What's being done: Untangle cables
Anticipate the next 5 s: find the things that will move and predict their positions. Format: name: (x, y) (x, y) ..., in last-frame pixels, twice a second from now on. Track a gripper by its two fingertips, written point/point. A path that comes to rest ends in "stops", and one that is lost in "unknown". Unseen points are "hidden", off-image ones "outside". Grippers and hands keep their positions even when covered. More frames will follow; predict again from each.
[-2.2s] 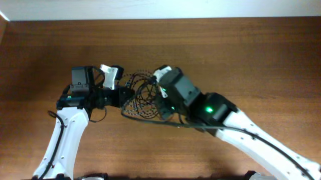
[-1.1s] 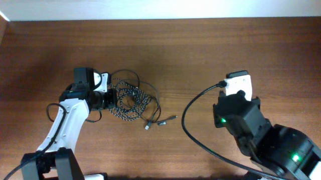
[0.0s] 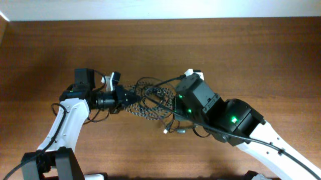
black-and-white braided cable: (150, 102) (155, 96) (153, 91) (173, 89) (183, 94) (169, 102) (168, 105) (166, 105) (167, 107) (164, 112) (155, 113)
thin black cable: (161, 102) (163, 98) (165, 92) (188, 86) (197, 85) (175, 94) (163, 100) (160, 101) (160, 103) (164, 103) (160, 96)
black USB cable: (163, 107) (163, 100) (162, 94) (183, 88) (192, 89) (171, 97) (160, 103) (157, 105) (157, 107) (160, 109) (157, 104)
robot's left gripper: (140, 98)/(140, 98) (143, 97)/(143, 97) (144, 96)/(144, 96) (145, 97)/(145, 97) (99, 117)/(102, 111) (134, 103)/(146, 104) (139, 99)/(144, 84) (136, 100)/(143, 83) (136, 97)/(141, 79) (155, 98)/(157, 87) (155, 96)/(155, 96)
robot's right gripper: (175, 102)/(181, 101) (168, 102)/(179, 103) (154, 94)/(161, 98) (158, 85)/(158, 86) (209, 86)/(209, 86) (170, 90)/(170, 90) (169, 97)/(169, 97) (165, 97)/(165, 97) (175, 94)/(175, 94) (160, 105)/(160, 105) (172, 101)/(172, 101)

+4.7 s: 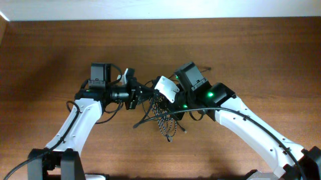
black-and-white braided cable: (163, 114) (149, 113) (139, 111) (143, 108) (148, 105) (148, 100) (142, 93) (135, 85) (129, 81) (125, 81) (126, 88)
thin black cable: (168, 98) (154, 95) (145, 94) (154, 100) (163, 107) (168, 107) (169, 99) (169, 90) (160, 84) (151, 83) (158, 87)
black USB cable: (163, 106) (154, 103) (148, 101) (154, 105) (159, 109) (163, 108) (162, 101) (162, 94) (155, 92) (149, 93) (151, 97)
robot's left gripper: (156, 93)/(156, 93) (152, 99)/(152, 99) (112, 111)/(113, 110) (120, 96)/(121, 97) (139, 94)/(139, 94) (138, 101)/(139, 101) (132, 96)/(132, 96) (89, 85)/(90, 85) (113, 68)/(113, 68) (111, 66)/(111, 65) (114, 72)/(114, 72)
robot's right gripper: (160, 106)/(160, 106) (184, 100)/(184, 100) (221, 85)/(227, 84) (185, 96)/(204, 94) (191, 120)/(199, 111) (163, 100)/(170, 102) (233, 79)/(233, 79) (292, 79)/(306, 88) (203, 95)/(213, 95) (150, 98)/(158, 89) (218, 78)/(218, 78)

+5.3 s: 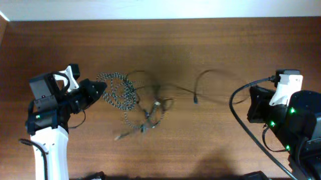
black-and-white braided cable: (126, 98) (130, 93) (131, 93) (134, 93) (134, 94) (132, 96) (135, 97) (134, 98) (119, 101) stops
thin black cable: (171, 91) (158, 93) (159, 96) (165, 101) (174, 98) (221, 84) (244, 100) (238, 107) (246, 102) (248, 103) (253, 105)
black USB cable: (156, 102) (163, 100) (162, 107) (163, 107) (163, 110) (160, 124) (157, 132) (154, 133) (148, 132) stops
robot's left gripper: (105, 85)/(106, 84) (117, 84)/(118, 84) (119, 84)/(119, 84) (121, 88)/(121, 88) (121, 88)/(121, 88) (113, 90)/(113, 90) (113, 91)/(113, 91) (113, 92)/(113, 92) (97, 95)/(97, 95) stops
robot's right gripper: (252, 88)/(254, 88) (196, 85)/(214, 86) (156, 93)/(164, 79) (163, 81)/(167, 67) (155, 79)/(155, 78) (253, 53)/(253, 53) (320, 85)/outside (216, 81)/(232, 81) (172, 117)/(179, 106) (178, 109)/(178, 109) (255, 80)/(276, 89)

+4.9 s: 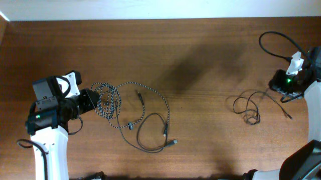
black-and-white braided cable: (119, 103) (124, 100) (129, 96) (134, 93) (129, 88) (123, 94) (116, 108) (110, 112) (109, 113) (109, 113) (107, 116)
thin black cable: (255, 107) (267, 99) (283, 91) (300, 82) stops
black USB cable: (148, 132) (148, 132) (149, 131) (149, 130) (152, 127) (175, 105) (233, 76) (296, 79) (310, 88) (311, 91) (311, 91)
robot's left gripper: (96, 96)/(98, 95) (96, 97)/(98, 96) (96, 97)/(99, 96) (111, 83)/(111, 83) (113, 74)/(113, 74) (108, 83)/(108, 83) (87, 98)/(87, 98) (76, 104)/(76, 104) (76, 106)/(77, 105) (76, 107)/(78, 104) (76, 109)/(79, 105)
robot's right gripper: (270, 83)/(276, 85) (245, 101)/(262, 115) (309, 52)/(309, 52) (268, 47)/(282, 60) (146, 116)/(156, 106) (162, 96)/(162, 96) (289, 35)/(289, 35) outside outside outside outside/(320, 114)

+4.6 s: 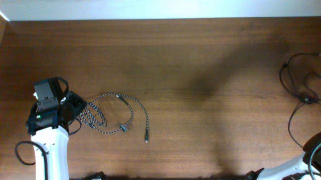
black-and-white braided cable: (109, 113) (107, 117) (105, 119) stops
thin black cable: (300, 80) (300, 80) (300, 80) (301, 81) (301, 81) (301, 81) (301, 81) (301, 81) (304, 86) (310, 98) (310, 98)
black USB cable: (311, 91) (311, 91) (311, 91) (311, 91) (311, 91) (311, 91) (311, 91) (311, 91) (313, 94) (318, 101) (318, 101)
robot's left gripper: (76, 107)/(78, 104) (76, 109)/(79, 106) (77, 112)/(80, 108) (77, 112)/(80, 108) (77, 112)/(80, 108) (76, 113)/(80, 108) (76, 113)/(81, 108) (77, 113)/(81, 108) (77, 113)/(81, 109) (76, 115)/(82, 109) (79, 112)/(79, 112)
robot's right gripper: outside outside outside outside outside outside (318, 102)/(317, 105) outside outside outside (310, 88)/(310, 88)

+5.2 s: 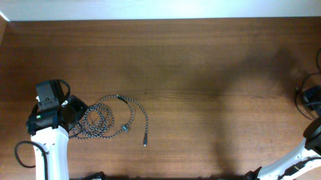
black-and-white braided cable: (105, 119) (105, 119) (105, 119) (105, 119) (105, 119) (110, 112) (155, 56) (221, 57) (260, 72) (257, 78) (257, 78)
thin black cable: (310, 98) (306, 95) (306, 90) (305, 86) stops
black USB cable: (318, 101) (318, 98) (318, 94) (318, 91) hidden hidden hidden hidden hidden hidden hidden
robot's left gripper: (79, 111)/(79, 111) (81, 112)/(81, 112) (80, 111)/(80, 111) (80, 111)/(80, 111) (77, 132)/(87, 116) (91, 132)/(91, 132) (119, 63)/(120, 63) (241, 37)/(241, 37) (237, 60)/(258, 65) (98, 34)/(127, 27) (43, 137)/(75, 121)
robot's right gripper: (309, 105)/(309, 106) (292, 86)/(292, 86) (320, 109)/(320, 109) (314, 73)/(314, 73) (244, 76)/(253, 81) (238, 87)/(246, 90) (256, 115)/(256, 115) (272, 145)/(272, 145) (272, 146)/(272, 146) (273, 145)/(273, 145) (242, 114)/(256, 117)

